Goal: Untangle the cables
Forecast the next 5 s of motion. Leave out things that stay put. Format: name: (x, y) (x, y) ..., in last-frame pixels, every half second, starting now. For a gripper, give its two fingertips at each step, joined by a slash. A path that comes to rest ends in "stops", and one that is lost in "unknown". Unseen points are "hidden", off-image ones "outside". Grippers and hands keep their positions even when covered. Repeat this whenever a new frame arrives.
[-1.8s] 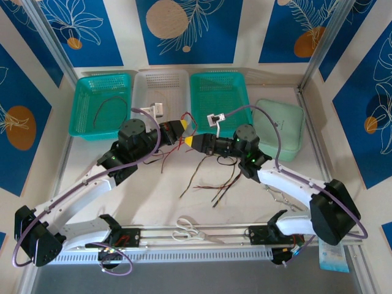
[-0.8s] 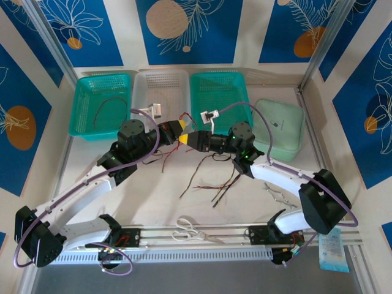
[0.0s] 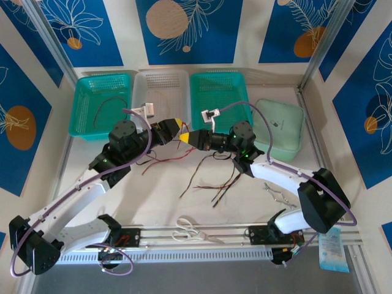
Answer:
red wire: (180, 147) (180, 147) (180, 146) (173, 137) (165, 128) (156, 118) (158, 120) (162, 125) (167, 130) (175, 121) (185, 109)
red wire: (181, 148) (181, 148) (181, 147) (178, 135) (171, 125) (157, 119) (158, 120) (162, 123) (166, 127) (181, 115) (199, 101)
robot's left gripper: (174, 123)/(179, 121) (177, 128)/(181, 127) (180, 132)/(180, 132) (166, 128)/(166, 128) (141, 116)/(141, 116) (135, 93)/(135, 93) (151, 108)/(151, 108) (154, 113)/(154, 113) (154, 115)/(154, 115) (154, 116)/(154, 116) (148, 114)/(148, 114)
robot's right gripper: (181, 136)/(181, 136) (182, 136)/(182, 136) (182, 137)/(182, 137) (189, 133)/(189, 133) (227, 115)/(228, 115) (225, 101)/(231, 100) (185, 113)/(195, 107) (163, 123)/(172, 110) (163, 113)/(167, 107) (163, 111)/(163, 111) (193, 99)/(193, 99)

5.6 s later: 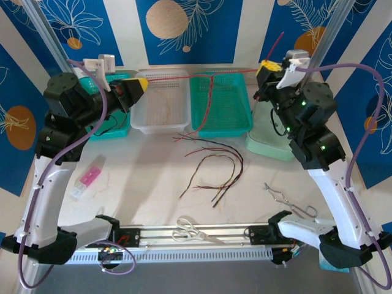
red wire: (196, 95) (196, 74) (192, 58) (172, 59) (152, 57) (132, 52) (111, 46) (90, 45) (90, 66) (103, 100) (108, 109)
red wire: (221, 83) (266, 66) (303, 53) (301, 56) (305, 62) (318, 72) (331, 82) (331, 85) (326, 83) (324, 82) (323, 79)
robot's left gripper: (145, 80)/(145, 80) (134, 65)/(134, 65) (107, 58)/(107, 58) (89, 57)/(89, 57) (70, 67)/(71, 67) (77, 71)/(78, 70) (64, 12)/(64, 12) outside (71, 46)/(71, 46) (97, 91)/(97, 90) (107, 119)/(107, 118)
robot's right gripper: (265, 63)/(265, 63) (308, 46)/(308, 46) (360, 43)/(360, 43) (384, 43)/(384, 43) outside outside outside (386, 36)/(386, 36) (378, 35)/(379, 36) (371, 36)/(371, 36) (366, 35)/(366, 35)

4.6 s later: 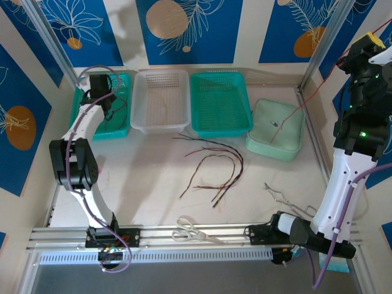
red wire: (323, 82) (323, 78) (305, 81) (257, 91) (247, 87) (238, 83) (187, 58) (129, 42) (104, 43) (91, 62) (90, 91)
robot's left gripper: (100, 99)/(100, 99) (107, 124)/(112, 117) (100, 97)/(115, 87) (182, 84)/(194, 92) (233, 100)/(239, 112) (235, 99)/(235, 99) (189, 62)/(189, 62) (121, 39)/(121, 39) (91, 56)/(91, 56) (85, 86)/(85, 86) (85, 111)/(85, 111)
robot's right gripper: (370, 36)/(370, 36) (363, 35)/(363, 35) (337, 39)/(337, 39) (280, 44)/(280, 44) (256, 51)/(256, 51) (253, 50)/(262, 51) (268, 51)/(288, 55) (269, 53)/(288, 59) (268, 58)/(287, 64) (269, 60)/(288, 66) (268, 62)/(287, 68)

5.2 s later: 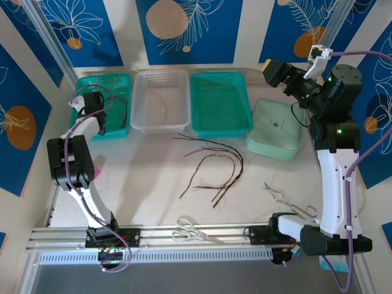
red wire: (89, 101) (96, 103) (98, 102) (100, 101) (101, 102) (101, 102) (101, 101) (101, 101) (101, 101) (101, 101) (104, 103)
robot's left gripper: (88, 118)/(88, 118) (97, 117)/(98, 117) (97, 121)/(97, 121) (96, 125)/(96, 125) (93, 128)/(105, 122) (92, 104)/(106, 96) (99, 103)/(113, 97) (95, 99)/(109, 92) (92, 101)/(104, 93) (100, 101)/(108, 94) (106, 105)/(112, 101)
robot's right gripper: (268, 62)/(287, 68) (266, 65)/(284, 71) (266, 67)/(284, 73) (265, 68)/(283, 73) (264, 67)/(283, 72) (263, 71)/(282, 76) (257, 79)/(275, 85) (254, 78)/(271, 84) (248, 77)/(265, 83) stops

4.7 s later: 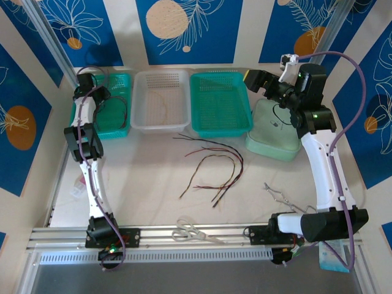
red wire: (102, 101) (106, 104) (109, 106) stops
red and black twisted wire pair: (223, 167) (223, 167) (223, 167) (223, 167) (223, 167) (223, 167) (223, 167) (223, 167) (223, 167) (228, 161) (239, 148)
robot's left gripper: (102, 99)/(107, 95) (109, 105)/(114, 101) (110, 106)/(120, 101) (116, 93)/(131, 90) (134, 122)/(150, 122) (151, 153)/(166, 154) (161, 159)/(175, 161) (163, 158)/(177, 160) (163, 157)/(178, 159) (169, 156)/(183, 158) (182, 155)/(194, 161)
robot's right gripper: (247, 75)/(264, 81) (248, 75)/(265, 80) (248, 81)/(266, 86) (241, 123)/(259, 133) (230, 170)/(246, 176) (234, 181)/(242, 184) (238, 172)/(245, 175) (237, 173)/(243, 176) (240, 173)/(240, 173) (245, 160)/(245, 160) (257, 143)/(258, 143)

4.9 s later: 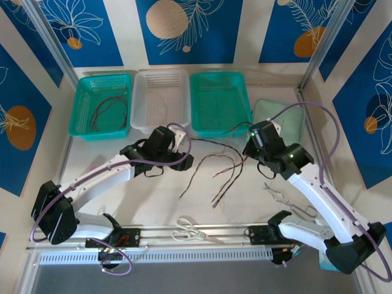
red and black twisted wire pair: (239, 148) (240, 145) (234, 147) (232, 148) (228, 155) (226, 155) (226, 154) (226, 154) (225, 155) (221, 148) (194, 138)
robot's left gripper: (178, 155)/(191, 160) (200, 161)/(209, 167) (214, 168)/(218, 172) (219, 171)/(220, 171) (223, 166)/(223, 166) (229, 150)/(229, 150) (230, 150)/(230, 150) (231, 151)/(231, 151) (231, 151)/(231, 151) (218, 142)/(218, 142) (176, 119)/(176, 119)
robot's right gripper: (255, 145)/(255, 145) (255, 139)/(255, 139) (248, 140)/(248, 140) (247, 141)/(247, 141) (239, 136)/(248, 141) (243, 142)/(249, 147) (236, 143)/(239, 147) (234, 147)/(236, 149) (235, 149)/(235, 149) (244, 141)/(244, 141) (262, 118)/(262, 118)

